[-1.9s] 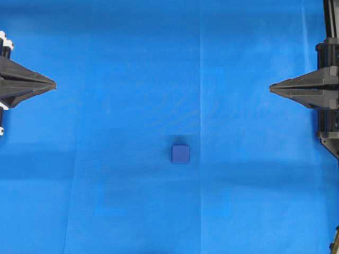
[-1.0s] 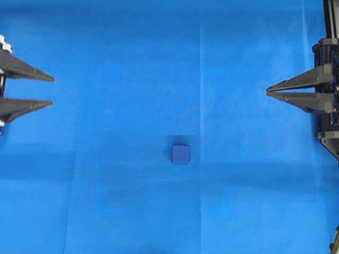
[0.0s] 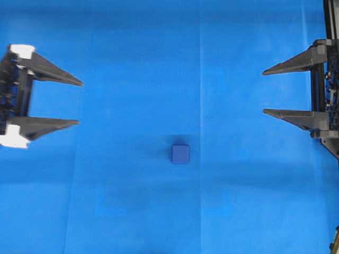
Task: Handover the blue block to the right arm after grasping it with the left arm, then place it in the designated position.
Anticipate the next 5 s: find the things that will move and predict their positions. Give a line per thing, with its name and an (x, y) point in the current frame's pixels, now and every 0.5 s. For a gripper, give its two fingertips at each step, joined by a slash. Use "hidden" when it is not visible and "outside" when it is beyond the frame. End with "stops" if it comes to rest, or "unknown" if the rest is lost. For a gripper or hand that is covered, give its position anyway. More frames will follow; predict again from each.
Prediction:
robot's left gripper: (81, 78)/(73, 126) (153, 97)/(146, 145) (206, 109)/(200, 157) (209, 114)/(204, 161) (200, 134)/(196, 176) (195, 135)/(191, 176) (195, 135)/(191, 176) (195, 135)/(191, 176) (192, 138)/(189, 178) (186, 142)/(184, 177) (184, 142)/(183, 175)
robot's right gripper: (269, 116)/(265, 68) (269, 116)/(265, 69) (269, 115)/(265, 68) (268, 115)/(265, 67) (267, 115)/(264, 68) (267, 116)/(264, 69) (267, 116)/(263, 69) (266, 116)/(263, 69) (265, 116)/(262, 70) (262, 117)/(259, 71) (262, 117)/(259, 71)

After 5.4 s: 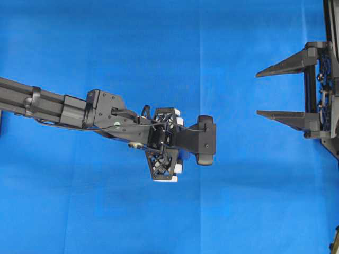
blue block: (181, 151) (181, 150) (178, 149) (175, 145) (173, 140) (170, 135) (168, 132) (162, 129) (156, 126) (151, 122) (148, 116)
robot's left gripper: (184, 146)/(184, 169) (181, 148)/(181, 166) (182, 149)/(181, 169) (179, 141)/(177, 164) (177, 130)/(175, 154) (177, 129)/(175, 153) (177, 129)/(176, 153) (175, 129)/(174, 153) (169, 122)/(167, 148) (157, 108)/(154, 134) (157, 108)/(154, 134)

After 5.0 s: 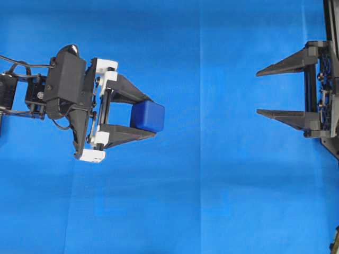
robot's right gripper: (262, 116)/(259, 70) (262, 123)/(260, 74) (261, 125)/(263, 88) (261, 128)/(264, 102) (260, 128)/(263, 103) (260, 128)/(262, 104) (260, 128)/(263, 103) (229, 128)/(225, 103) (179, 129)/(166, 104) (156, 132)/(140, 108) (154, 134)/(137, 110)

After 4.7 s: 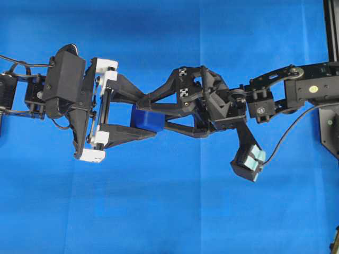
blue block: (148, 116) (148, 117) (148, 117) (148, 117) (148, 119) (179, 113) (204, 110) (204, 111) (205, 115) stops
robot's left gripper: (157, 108)/(154, 134) (157, 107)/(154, 134) (156, 108)/(153, 134) (157, 101)/(153, 140) (157, 97)/(152, 144) (147, 94)/(141, 141) (142, 94)/(136, 141) stops
robot's right gripper: (155, 133)/(138, 108) (150, 130)/(139, 115) (149, 130)/(140, 117) (149, 130)/(140, 117) (150, 131)/(141, 118) (178, 126)/(171, 113) (204, 122)/(199, 109) (204, 123)/(199, 108) (205, 130)/(200, 105) stops

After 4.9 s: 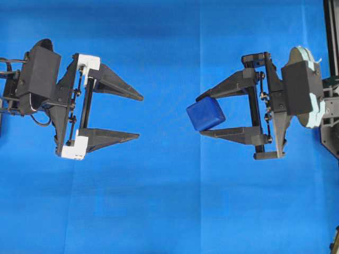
blue block: (206, 114) (206, 114) (206, 114) (206, 112) (215, 116) (221, 118) (221, 120) (214, 126) (193, 138) (180, 146) (173, 151)
robot's right gripper: (204, 132)/(201, 106) (204, 132)/(201, 106) (204, 132)/(201, 106) (204, 131)/(201, 105) (211, 132)/(210, 108) (219, 133)/(219, 110) (219, 133)/(219, 110) (210, 142)/(210, 119) (189, 156)/(187, 135) (178, 160)/(176, 142) (171, 167)/(169, 150)

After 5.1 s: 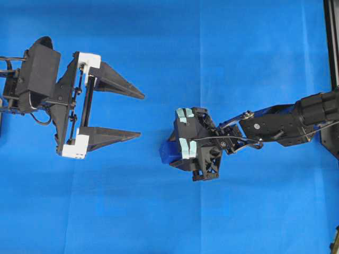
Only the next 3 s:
robot's right gripper: (170, 167)/(168, 150) (170, 167)/(169, 152) (170, 173)/(169, 142) (173, 165)/(172, 132) (194, 147)/(195, 109) (228, 128)/(230, 87) (228, 126)/(230, 85)

